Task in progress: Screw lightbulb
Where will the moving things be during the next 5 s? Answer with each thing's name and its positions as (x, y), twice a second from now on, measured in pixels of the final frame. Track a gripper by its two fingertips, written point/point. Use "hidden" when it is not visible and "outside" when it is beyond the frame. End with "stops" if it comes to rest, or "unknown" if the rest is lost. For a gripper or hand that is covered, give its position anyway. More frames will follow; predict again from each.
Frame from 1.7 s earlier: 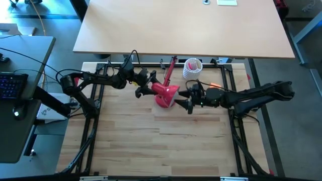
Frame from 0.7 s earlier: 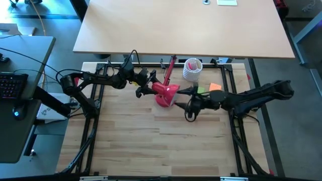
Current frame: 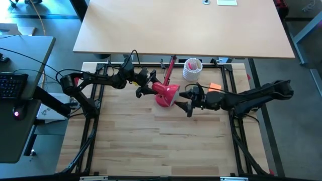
robot's right gripper: (174, 102)/(177, 94) (173, 97)/(176, 89) (174, 98)/(174, 92) (175, 103)/(176, 96) (182, 102)/(185, 92) (179, 101)/(182, 92) (174, 98)/(176, 91) (173, 97)/(175, 87) (174, 101)/(174, 96) (176, 104)/(178, 93) (176, 104)/(178, 94)

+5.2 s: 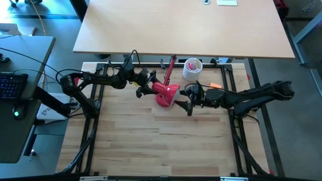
robot's right gripper: (174, 101)/(177, 93) (174, 96)/(177, 87) (175, 95)/(176, 87) (176, 95)/(175, 89) (176, 99)/(177, 89) (177, 101)/(181, 90) (173, 101)/(175, 92) (173, 97)/(175, 87) (175, 94)/(174, 88) (175, 95)/(175, 90) (175, 102)/(176, 91)

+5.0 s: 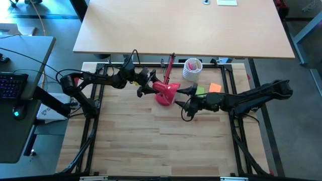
red desk lamp: (166, 85) (166, 85) (166, 85) (166, 85) (166, 86) (166, 86) (164, 79) (162, 75) (160, 75) (160, 77) (161, 81)
white lightbulb: (173, 92) (173, 92) (173, 91) (174, 91) (174, 93) (176, 96) (180, 97) (183, 97) (186, 96) (189, 103) (191, 117)
robot's left gripper: (163, 85)/(160, 92) (164, 85)/(160, 92) (164, 85)/(160, 92) (164, 85)/(160, 92) (164, 85)/(160, 92) (164, 85)/(160, 92) (161, 79)/(157, 86) (157, 71)/(152, 76) (150, 62)/(147, 67) (144, 60)/(148, 69) (142, 79)/(147, 89)
robot's right gripper: (175, 102)/(176, 91) (179, 102)/(182, 91) (174, 98)/(176, 90) (175, 94)/(176, 87) (176, 97)/(176, 94) (179, 98)/(178, 96) (185, 100)/(185, 95) (185, 100)/(186, 95) (187, 100)/(188, 95) (191, 103)/(193, 96) (194, 121)/(194, 114)

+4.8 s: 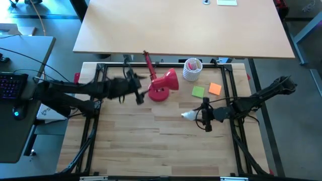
red desk lamp: (161, 81) (161, 81) (161, 81) (162, 81) (162, 81) (161, 79) (159, 77) (157, 76) (156, 76) (153, 76) (153, 76)
white lightbulb: (190, 116) (192, 118) (194, 121) (195, 123) (196, 124) (196, 128) (191, 134) (186, 138) (186, 138) (190, 137) (196, 130)
robot's left gripper: (147, 76)/(151, 86) (141, 85)/(146, 95) (143, 91)/(148, 101) (143, 92)/(148, 102) (140, 88)/(147, 96) (147, 78)/(156, 85) (146, 73)/(154, 80) (142, 73)/(150, 80) (144, 69)/(151, 76) (131, 66)/(140, 72) (127, 71)/(136, 77)
robot's right gripper: (193, 118)/(192, 110) (194, 121)/(194, 115) (196, 126)/(195, 118) (202, 124)/(200, 114) (189, 103)/(191, 93) (178, 97)/(180, 87) (170, 105)/(170, 94) (170, 93)/(172, 82) (161, 102)/(161, 90) (154, 101)/(154, 89) (175, 92)/(175, 80)

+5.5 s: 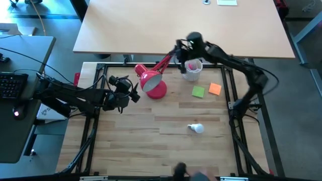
red desk lamp: (153, 76) (151, 74) (148, 71) (149, 71) (149, 72) (150, 72) (150, 72) (150, 72) (151, 71) (151, 69) (151, 66)
white lightbulb: (196, 128) (192, 132) (188, 137) (189, 135) (192, 133) (195, 130) (193, 133) (190, 136) (188, 137) (191, 135) (193, 133)
robot's left gripper: (129, 75)/(137, 82) (127, 77)/(136, 84) (126, 77)/(135, 83) (126, 78)/(135, 84) (126, 78)/(135, 84) (125, 79)/(135, 85) (120, 82)/(129, 87) (140, 98)/(147, 104) (148, 92)/(154, 97) (143, 84)/(150, 88) (134, 87)/(141, 92)
robot's right gripper: (169, 66)/(167, 56) (168, 64)/(165, 57) (168, 65)/(167, 62) (168, 67)/(168, 65) (168, 66)/(167, 60) (169, 48)/(169, 42) (182, 53)/(182, 46) (180, 87)/(179, 80) (171, 96)/(172, 89) (169, 102)/(170, 96) (174, 95)/(175, 88)

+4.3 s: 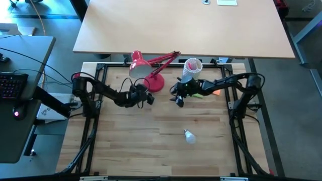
robot's left gripper: (145, 87)/(152, 92) (139, 84)/(146, 88) (136, 93)/(141, 98) (137, 86)/(141, 94) (125, 81)/(129, 89) (123, 86)/(126, 93) (126, 90)/(128, 98) (125, 89)/(128, 97) (125, 90)/(129, 98) (123, 88)/(126, 97) (123, 88)/(126, 96)
robot's right gripper: (169, 100)/(171, 94) (170, 99)/(172, 92) (183, 97)/(184, 90) (198, 95)/(199, 88) (210, 96)/(210, 89) (206, 97)/(205, 90) (202, 98)/(203, 92) (200, 97)/(202, 91) (199, 97)/(201, 92) (202, 98)/(203, 92) (202, 98)/(203, 92)

